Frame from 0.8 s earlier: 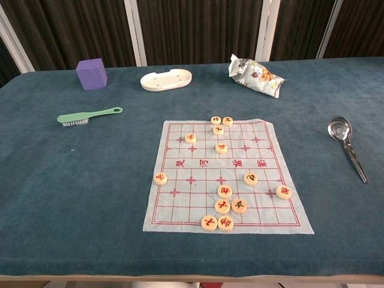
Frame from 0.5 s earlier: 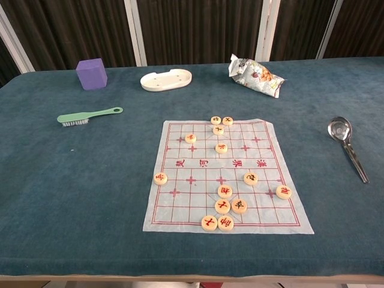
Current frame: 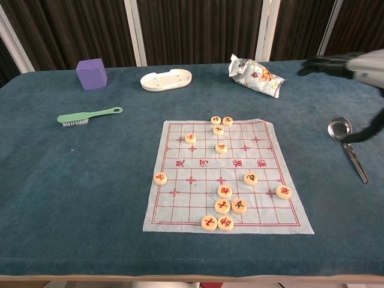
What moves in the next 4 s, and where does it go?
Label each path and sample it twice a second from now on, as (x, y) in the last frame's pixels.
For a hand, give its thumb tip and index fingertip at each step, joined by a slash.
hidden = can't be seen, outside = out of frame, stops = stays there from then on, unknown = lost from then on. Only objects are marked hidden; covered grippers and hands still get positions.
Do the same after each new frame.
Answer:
round wooden xiangqi piece with red character: (221, 148) (221, 148) (221, 148) (221, 148) (222, 146) (222, 137) stops
five-fingered robot hand: (341, 140)/(298, 74) (280, 146)/(257, 111) (233, 150)/(224, 139) (226, 153)/(217, 143) (224, 150)/(218, 141) (224, 142)/(218, 132) (223, 141)/(214, 127) (261, 137)/(240, 102) (317, 134)/(290, 73)

